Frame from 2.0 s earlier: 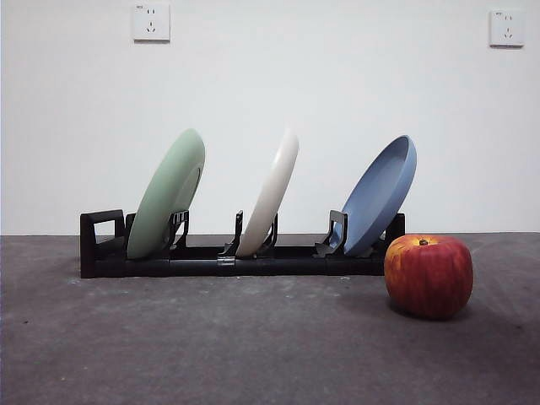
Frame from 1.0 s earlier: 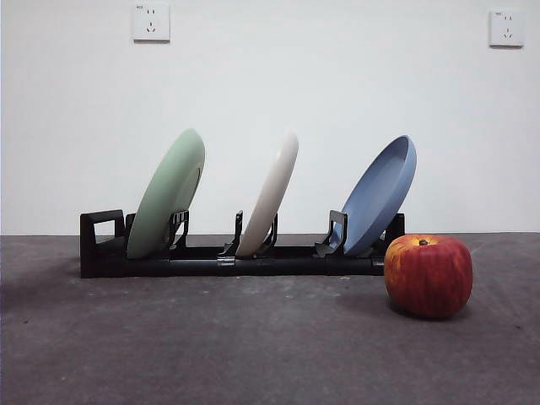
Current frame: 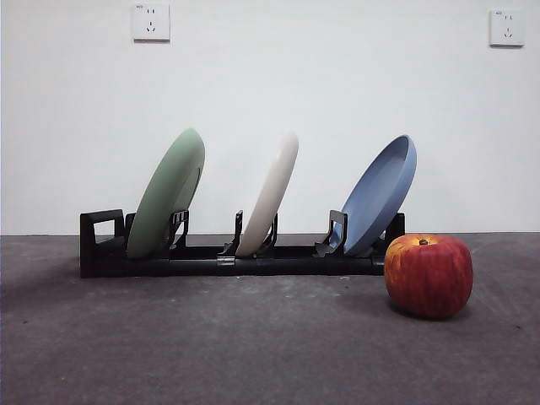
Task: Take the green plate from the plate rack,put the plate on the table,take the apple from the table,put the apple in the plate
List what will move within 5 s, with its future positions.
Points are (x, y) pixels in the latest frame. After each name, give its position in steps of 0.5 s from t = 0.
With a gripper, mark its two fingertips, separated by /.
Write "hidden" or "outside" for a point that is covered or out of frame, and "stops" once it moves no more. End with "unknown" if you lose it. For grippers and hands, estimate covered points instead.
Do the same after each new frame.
green plate: (166, 193) (166, 193) (166, 193) (166, 193) (166, 193) (175, 171) (166, 58) hidden (91, 121) (161, 265) (176, 300)
left gripper: outside (154, 64)/(200, 40) (157, 106)/(202, 87) (162, 140)/(207, 124) (181, 140)/(204, 132) (200, 118)/(207, 117) (194, 7)/(201, 7) outside (148, 68)/(157, 73) (228, 261)/(237, 269) (238, 308)/(257, 330)

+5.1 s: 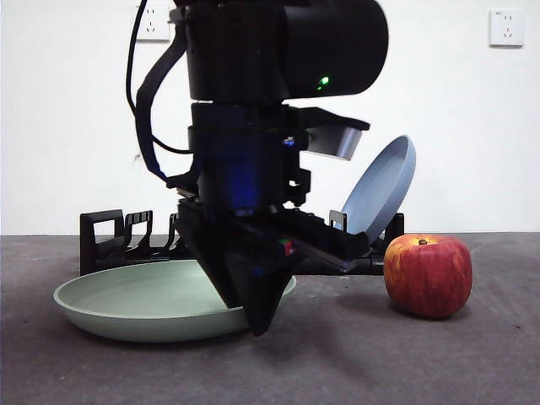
red apple: (428, 276) (428, 276) (428, 276) (428, 276) (428, 276) (428, 272) (402, 221) (220, 98) (189, 175) (194, 244) (190, 268)
left gripper: (235, 309)/(258, 335) (254, 93)/(288, 82) outside outside outside outside outside outside outside outside outside
right gripper: outside outside outside (440, 113)/(534, 138) (395, 214)/(486, 221) (388, 266)/(473, 267) (366, 214)/(442, 208) (187, 80)/(256, 108) (154, 165)/(228, 178) (158, 239)/(233, 238) (152, 265)/(233, 262)

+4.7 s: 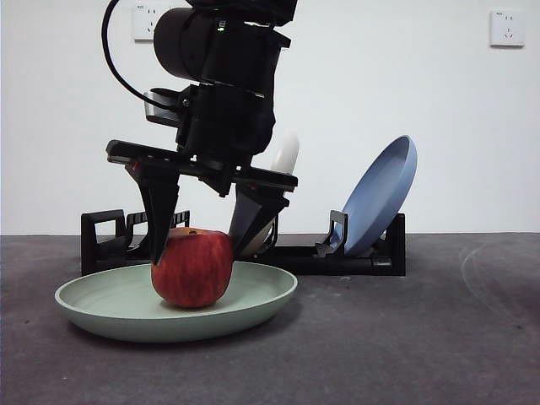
right gripper: (155, 264)/(231, 259) (149, 267)/(235, 265) (137, 241)/(235, 247) (142, 142)/(242, 162) outside outside outside outside outside outside outside

